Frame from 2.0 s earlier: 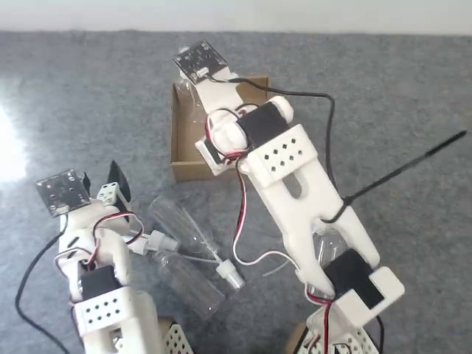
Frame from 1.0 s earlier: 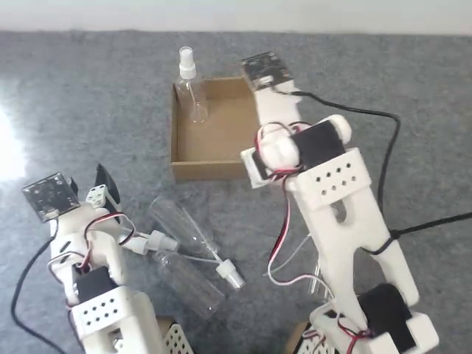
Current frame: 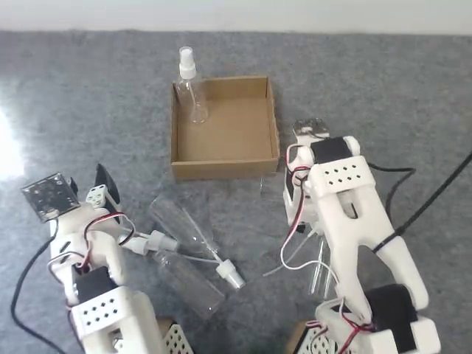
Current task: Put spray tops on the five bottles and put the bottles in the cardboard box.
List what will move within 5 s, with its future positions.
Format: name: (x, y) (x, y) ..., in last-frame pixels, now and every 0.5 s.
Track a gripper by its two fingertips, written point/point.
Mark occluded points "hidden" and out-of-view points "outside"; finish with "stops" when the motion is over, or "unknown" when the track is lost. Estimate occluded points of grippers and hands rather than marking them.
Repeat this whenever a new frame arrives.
clear plastic bottle: (327, 263) (327, 263) (327, 263) (324, 265) (316, 255) (311, 246) (307, 241) (303, 239) (300, 237) (298, 236) (296, 234)
right gripper: (300, 230)/(334, 220) (306, 247)/(340, 237) (310, 251)/(343, 243) (308, 253)/(341, 245) (300, 243)/(334, 234) (295, 238)/(328, 225) (286, 240)/(316, 222) (278, 241)/(308, 221) (275, 239)/(304, 219) (272, 237)/(302, 218) (272, 234)/(300, 216)

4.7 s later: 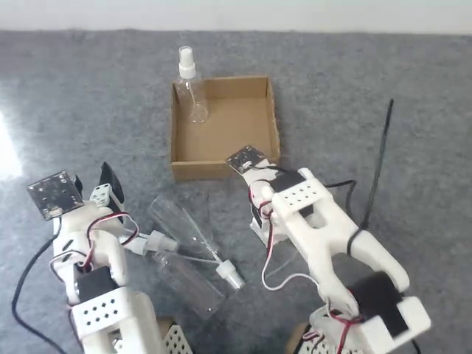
clear plastic bottle: (297, 235) (296, 234) (294, 233) (288, 232) (274, 218) (262, 199) (259, 183) (277, 173) (296, 159) (317, 149) (339, 144)
left gripper: (75, 175)/(104, 161) (76, 174)/(105, 161) (77, 174)/(105, 161) (77, 174)/(105, 161) (77, 174)/(105, 161) (77, 174)/(105, 161) (77, 175)/(105, 162) (77, 177)/(107, 165) (92, 176)/(123, 169) (126, 186)/(155, 187) (167, 203)/(191, 214)
right gripper: (271, 236)/(301, 217) (272, 233)/(299, 215) (270, 234)/(297, 215) (263, 227)/(289, 208) (245, 208)/(270, 187) (232, 187)/(258, 166) (230, 172)/(258, 152) (250, 166)/(282, 149) (273, 153)/(308, 140) (297, 140)/(334, 133) (319, 132)/(359, 129)

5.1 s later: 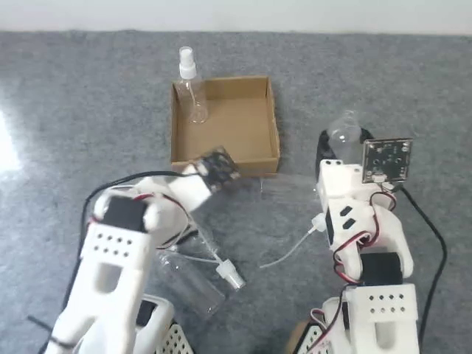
clear plastic bottle: (343, 143) (349, 142) (355, 141) (356, 140) (357, 139) (357, 139) (354, 139) (350, 139) stops
white spray top with tube: (223, 266) (223, 266) (223, 266) (226, 266) (233, 264) hidden hidden hidden hidden hidden hidden
clear plastic bottle: (189, 284) (189, 284) (189, 284) (189, 284) (189, 284) (181, 291) stops
white spray top with tube: hidden hidden (151, 238) (152, 238) (153, 236) (143, 255) (141, 260) stops
white spray top with tube: (145, 246) (145, 246) (145, 246) (145, 246) (145, 245) (136, 269) (134, 275) stops
left gripper: (176, 206)/(198, 219) (195, 228)/(206, 250) (214, 249)/(215, 280) (221, 260)/(224, 290) (225, 261)/(228, 287) (224, 244)/(230, 259) (225, 240)/(232, 252) (227, 239)/(234, 251) (228, 228)/(235, 239) (229, 217)/(237, 227) (226, 192)/(236, 200)
right gripper: (324, 131)/(364, 128) (330, 129)/(370, 128) (336, 128)/(375, 127) (337, 127)/(376, 126) (337, 124)/(377, 124) (337, 124)/(377, 124) (334, 125)/(374, 124) (330, 126)/(369, 125) (330, 126)/(369, 125) (330, 126)/(369, 125) (327, 129)/(366, 127)

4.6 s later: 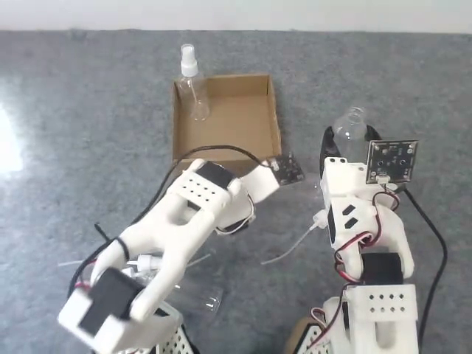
clear plastic bottle: (350, 139) (346, 141) (342, 143) (328, 146) (302, 150) (284, 160) (257, 177) (241, 188) (230, 198) (221, 209) (217, 211)
white spray top with tube: hidden hidden hidden hidden (161, 148) (136, 145) (121, 140) (114, 136) (113, 140) (113, 146) (126, 148)
left gripper: (229, 215)/(237, 224) (226, 187)/(236, 194) (222, 158)/(235, 164) (197, 139)/(216, 142) (149, 134)/(176, 132) (124, 135)/(148, 126) (105, 128)/(129, 118) (99, 124)/(122, 113) (95, 131)/(121, 117) (92, 140)/(122, 123) (104, 140)/(136, 124)
right gripper: (330, 126)/(369, 125) (326, 129)/(366, 127) (322, 132)/(362, 130) (308, 137)/(346, 132) (280, 144)/(317, 134) (259, 155)/(293, 142) (232, 174)/(264, 154) (216, 187)/(247, 162) (206, 199)/(234, 172) (198, 212)/(221, 183) (192, 213)/(215, 183)

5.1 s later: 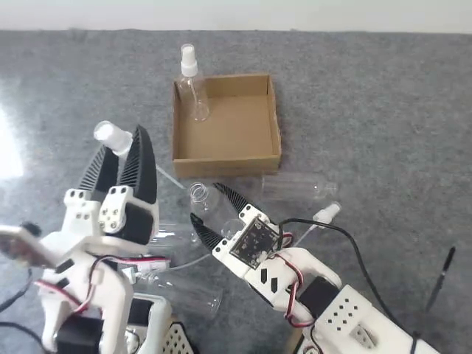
clear plastic bottle: (217, 211) (217, 211) (217, 211) (217, 211) (218, 209) (219, 208) (220, 207) (220, 207) (221, 206) (221, 206) (225, 202)
white spray top with tube: (129, 149) (141, 151) (152, 152) (162, 153) (176, 162) (189, 170) (194, 178) (200, 187) (201, 190) (202, 189) (209, 183)
left gripper: (107, 140)/(139, 125) (121, 140)/(152, 128) (135, 141)/(164, 132) (147, 141)/(175, 135) (161, 146)/(190, 143) (173, 150)/(203, 149) (176, 150)/(209, 152) (179, 149)/(214, 154) (160, 144)/(195, 145) (149, 142)/(185, 141) (146, 142)/(183, 141)
right gripper: (191, 213)/(214, 183) (191, 214)/(214, 183) (192, 214)/(214, 184) (192, 215)/(214, 184) (193, 213)/(215, 181) (193, 211)/(215, 178) (192, 209)/(215, 178) (191, 208)/(215, 177) (191, 207)/(215, 177) (191, 206)/(216, 176) (198, 198)/(223, 171)

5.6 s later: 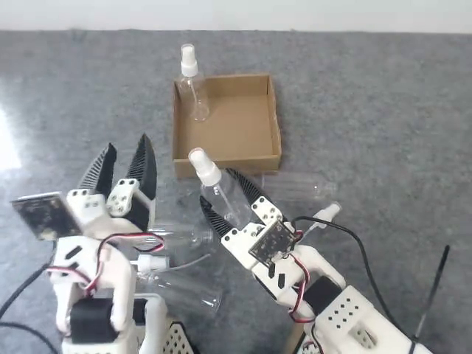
clear plastic bottle: (226, 201) (223, 204) (221, 203) (219, 200) (219, 200) (218, 196) (216, 193) (215, 191) (215, 192) (220, 202) (226, 205)
white spray top with tube: (212, 181) (208, 184) (211, 186) (214, 190) (215, 190) (217, 190) (216, 190) (216, 188) (215, 189) (217, 195) (219, 192)
left gripper: (111, 143)/(145, 133) (140, 146)/(170, 140) (162, 147)/(193, 146) (169, 149)/(201, 150) (171, 150)/(203, 151) (178, 150)/(205, 153) (169, 150)/(194, 151) (131, 147)/(157, 145) (99, 168)/(122, 160) (97, 176)/(117, 167) (98, 177)/(105, 174)
right gripper: (201, 195)/(226, 168) (196, 200)/(222, 171) (197, 199)/(223, 171) (198, 200)/(224, 172) (198, 201)/(223, 173) (198, 201)/(223, 173) (197, 201)/(223, 172) (198, 198)/(224, 170) (198, 199)/(224, 171) (201, 207)/(225, 178) (202, 205)/(229, 178)

